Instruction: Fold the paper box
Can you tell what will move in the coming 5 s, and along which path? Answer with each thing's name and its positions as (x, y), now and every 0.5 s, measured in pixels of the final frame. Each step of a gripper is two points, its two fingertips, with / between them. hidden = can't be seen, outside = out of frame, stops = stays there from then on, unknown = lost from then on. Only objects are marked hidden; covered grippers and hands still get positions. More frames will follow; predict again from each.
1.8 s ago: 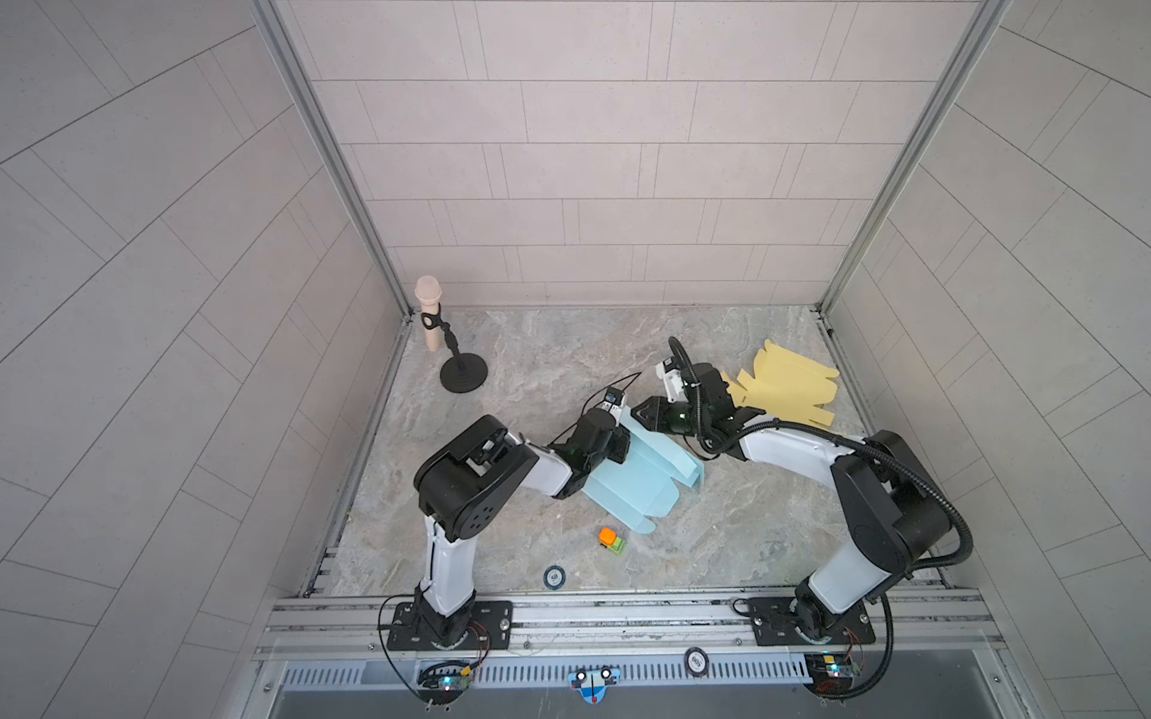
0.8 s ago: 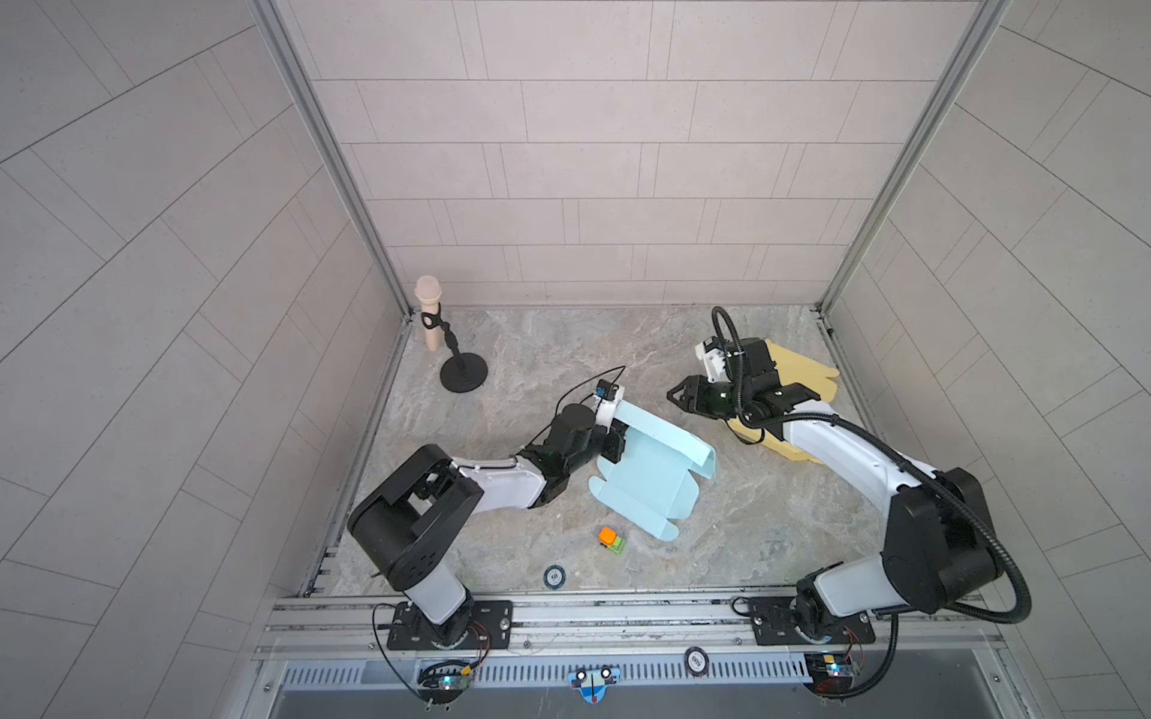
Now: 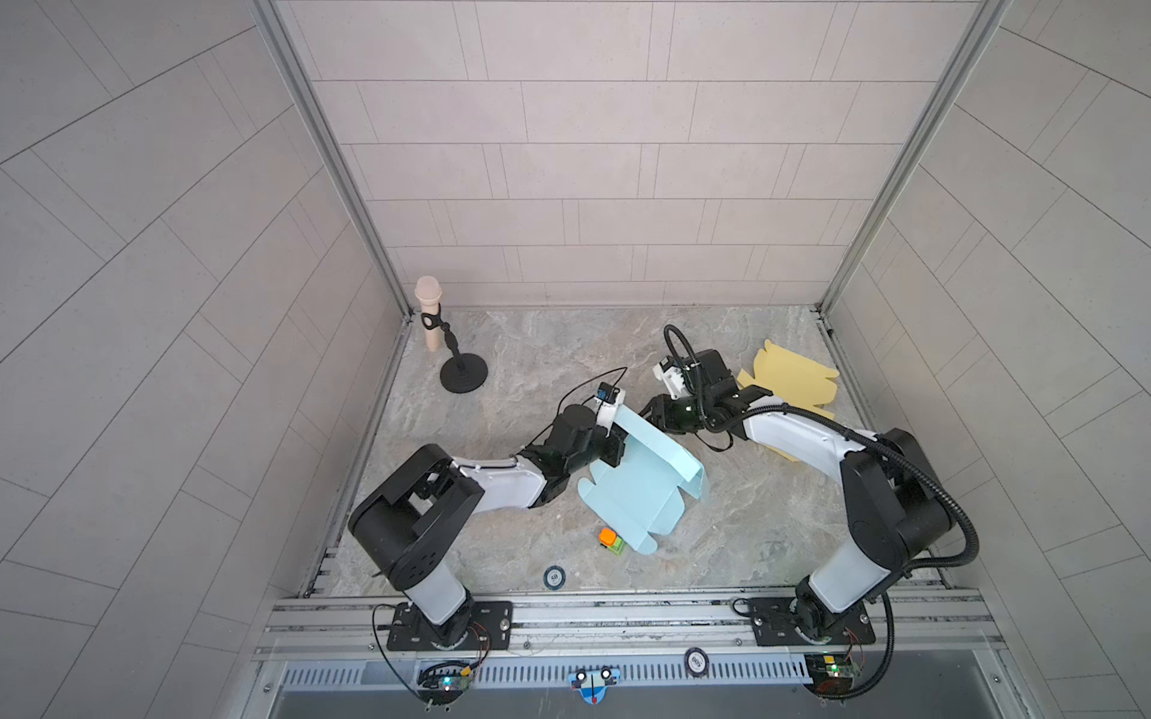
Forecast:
light blue paper box: (642, 475) (642, 475) (644, 473) (642, 471) (642, 471) (642, 471) (654, 462) (644, 434) stops
left gripper: (626, 442)/(622, 449) (629, 440)/(626, 448) (637, 437)/(633, 445) (640, 434)/(636, 441) (639, 432)/(635, 439) (638, 431)/(635, 439) (634, 426)/(631, 434) (613, 404)/(611, 413) stops
right gripper: (638, 412)/(642, 419) (647, 413)/(651, 421) (653, 415)/(657, 422) (658, 415)/(661, 422) (658, 415)/(662, 422) (658, 415)/(662, 422) (661, 405)/(665, 412) (679, 372)/(683, 378) (673, 382)/(677, 390) (662, 393)/(665, 402) (659, 391)/(663, 400)

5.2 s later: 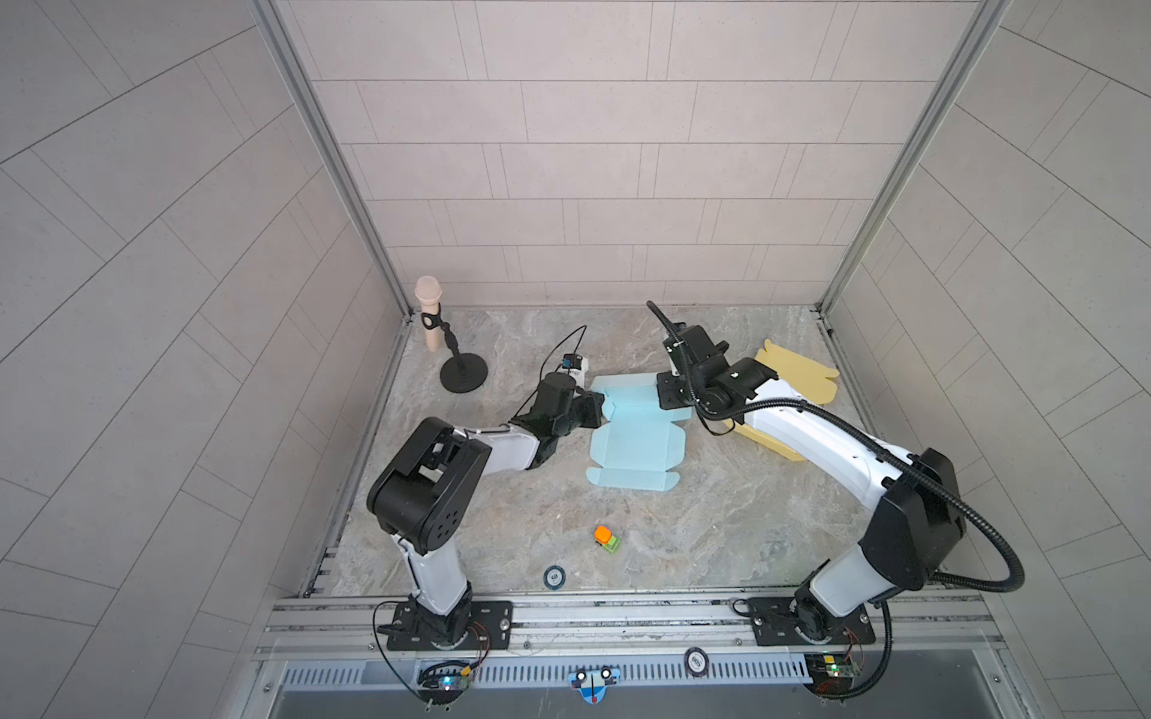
light blue paper box: (637, 430) (635, 430) (628, 412) (626, 406) (624, 403) (625, 404) (628, 412) (638, 433) (642, 442) (638, 446) (635, 449)
left gripper: (604, 403)/(602, 412) (602, 403)/(601, 412) (592, 386)/(588, 394) (590, 381)/(586, 388) (590, 379)/(586, 386) (591, 379)/(588, 386) (595, 383)/(592, 390) (610, 399)/(606, 406) (613, 410)/(610, 417) stops
right gripper: (658, 390)/(662, 399) (653, 386)/(656, 395) (674, 394)/(678, 399) (671, 390)/(674, 395) (653, 386)/(656, 392) (658, 390)/(662, 396) (680, 395)/(683, 401) (665, 397)/(669, 403) (655, 412)/(658, 417) (665, 410)/(669, 415) (676, 408)/(680, 413)

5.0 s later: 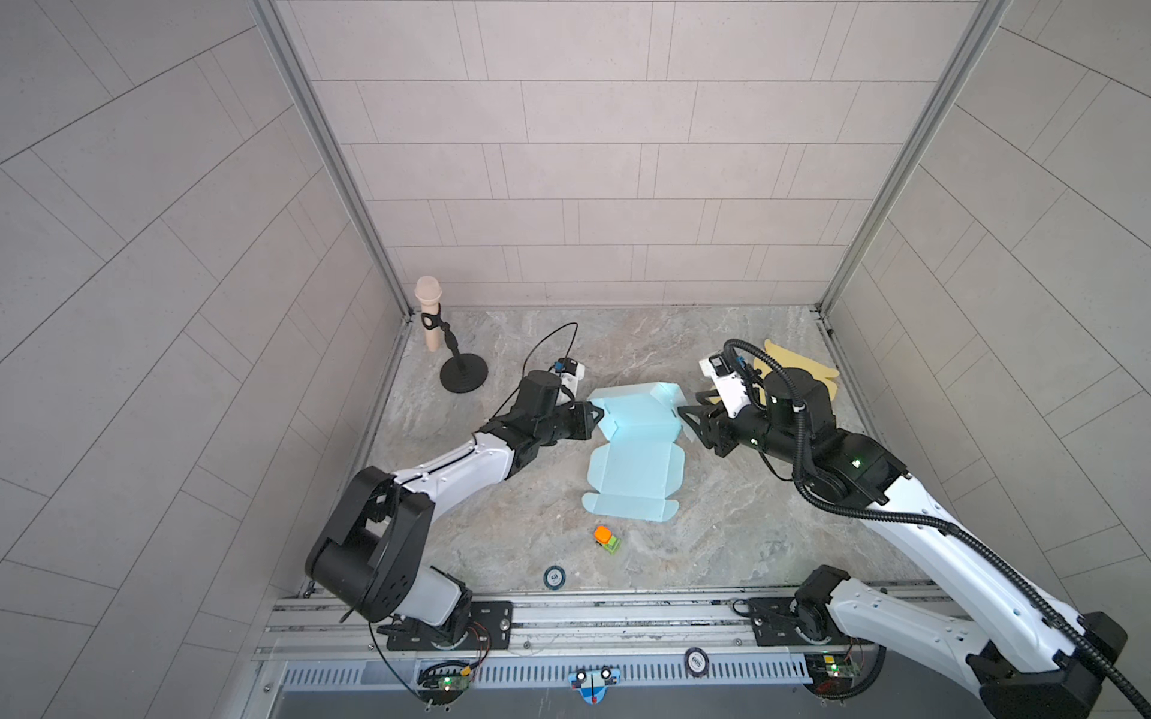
right gripper: (676, 408)/(680, 413) (669, 417)/(673, 422) (647, 424)/(651, 430) (633, 426)/(638, 432) (628, 424)/(633, 431) (612, 418)/(617, 425) (600, 422)/(606, 429) (591, 426)/(597, 434) (591, 429)/(597, 436) (599, 432)/(604, 439) (613, 436)/(618, 444)

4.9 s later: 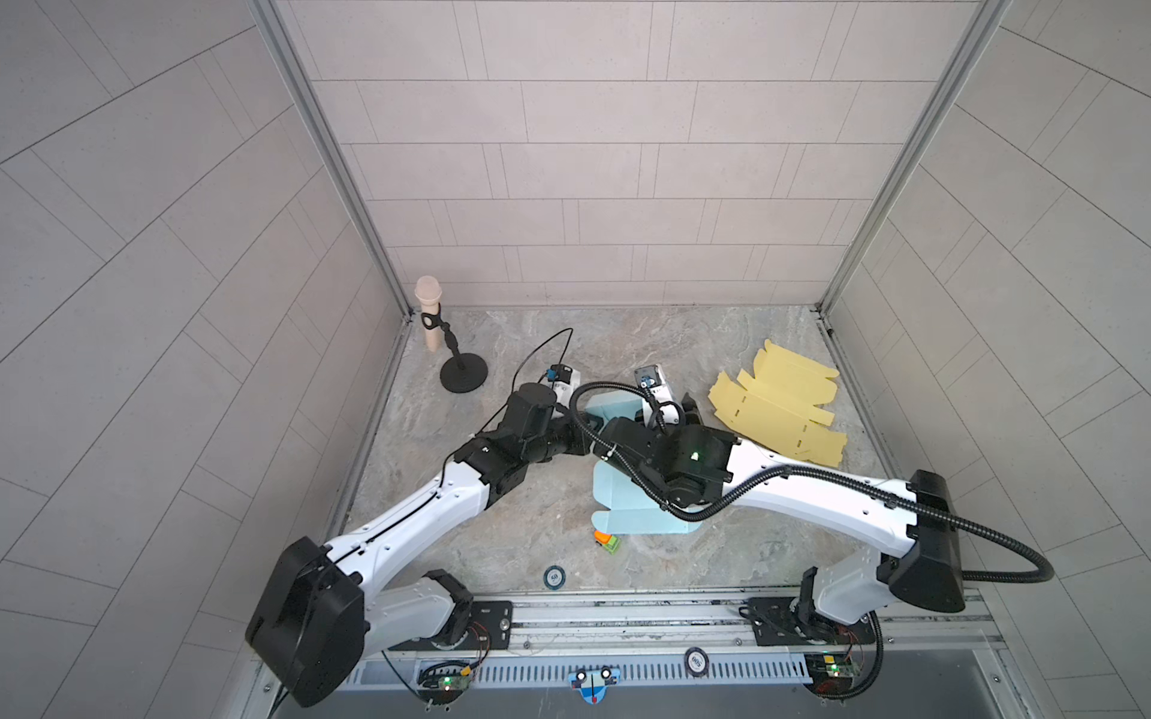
light blue paper box: (640, 460) (633, 467) (624, 474) (623, 473) (620, 468) (614, 463) (607, 458) (602, 455) (603, 454) (604, 450) (602, 443)
right gripper: (604, 435)/(610, 442) (646, 439)/(649, 449) (690, 390)/(692, 420) (653, 395)/(658, 415) (629, 400)/(635, 415) (618, 403)/(625, 415) (611, 404)/(618, 415) (607, 405)/(614, 416) (611, 409)/(618, 419) stops

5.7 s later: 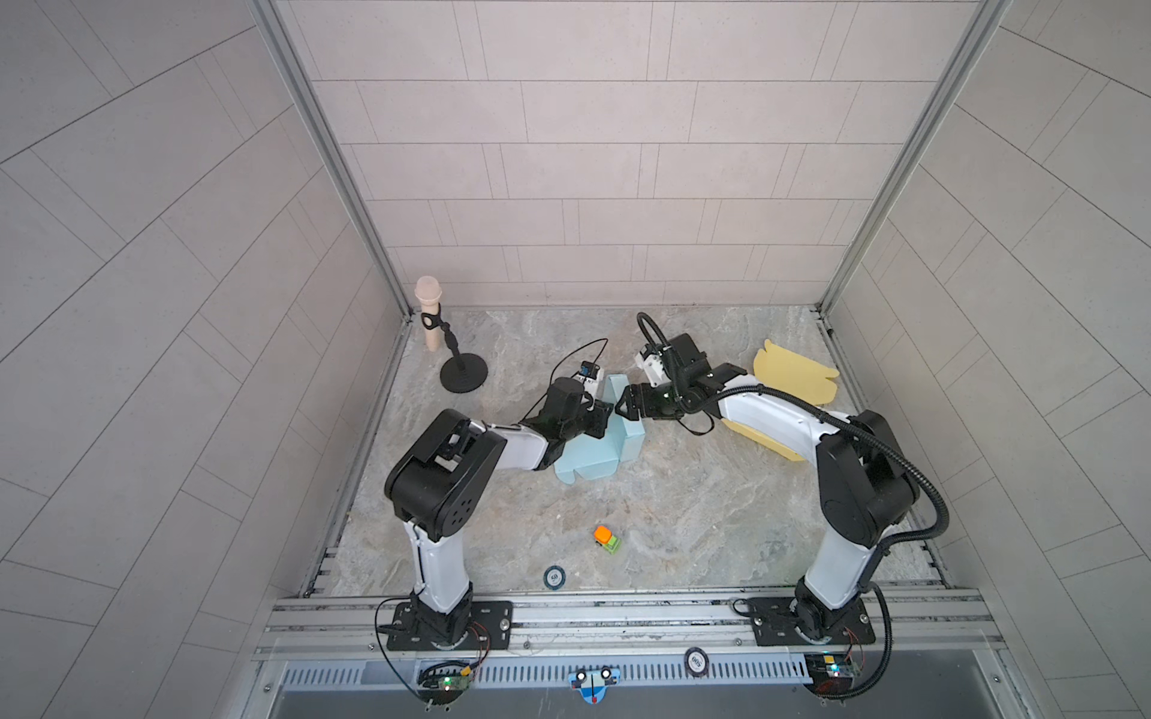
light blue paper box: (599, 433) (599, 433) (599, 433) (608, 430) (615, 428) (619, 426) (619, 420) (621, 414) (625, 413) (629, 412) (633, 428)
left gripper: (611, 412)/(608, 421) (605, 407)/(601, 416) (598, 403)/(594, 412) (613, 385)/(608, 394) (617, 388)/(611, 395) (626, 382)/(620, 389) (632, 377)/(626, 384) (637, 372)/(631, 380) (640, 369)/(634, 377) (643, 366)/(636, 374) (634, 383)/(628, 392)
right gripper: (615, 406)/(622, 415) (618, 407)/(625, 418) (621, 408)/(628, 421) (635, 403)/(642, 413) (640, 399)/(647, 410) (640, 395)/(647, 406) (639, 395)/(646, 404) (640, 394)/(647, 403) (644, 391)/(650, 399) (647, 389)/(652, 396) (649, 378)/(654, 385)

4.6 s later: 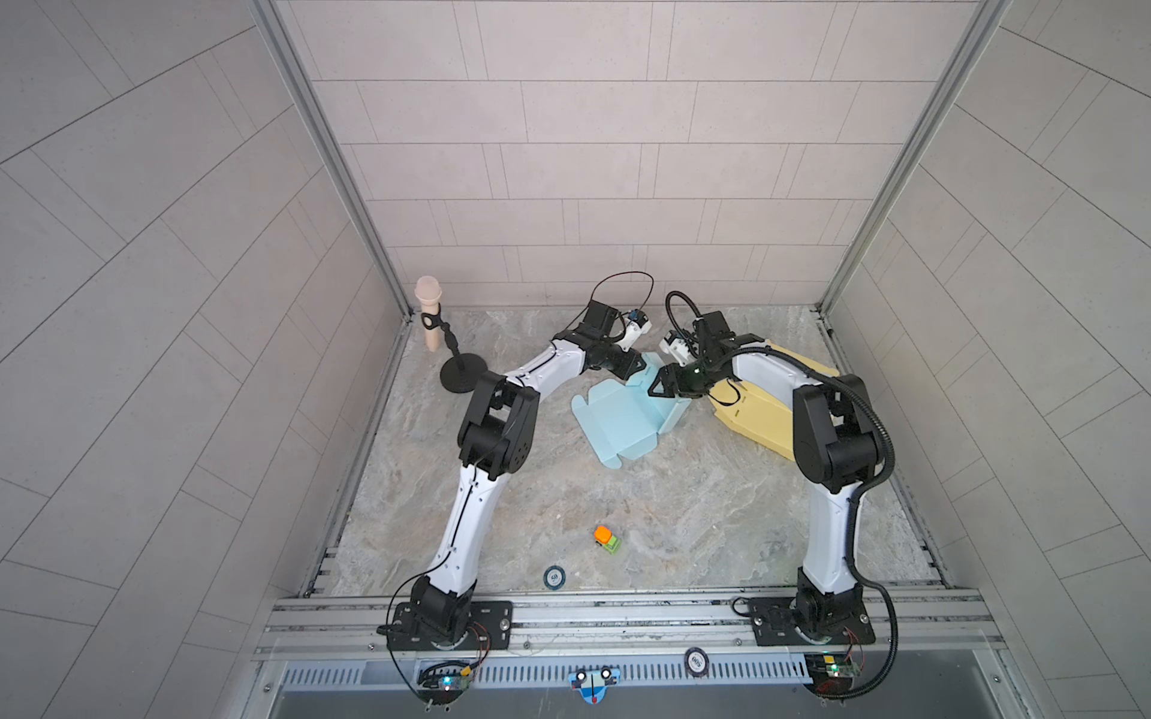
light blue paper box: (629, 412) (634, 431) (636, 440) (630, 438) (621, 440) (617, 440) (626, 453) stops
left gripper: (644, 365)/(637, 374) (632, 387)/(626, 396) (627, 397)/(621, 406) (628, 397)/(623, 406) (627, 401)/(624, 410) (626, 401)/(622, 410) (629, 415)/(626, 424) stops

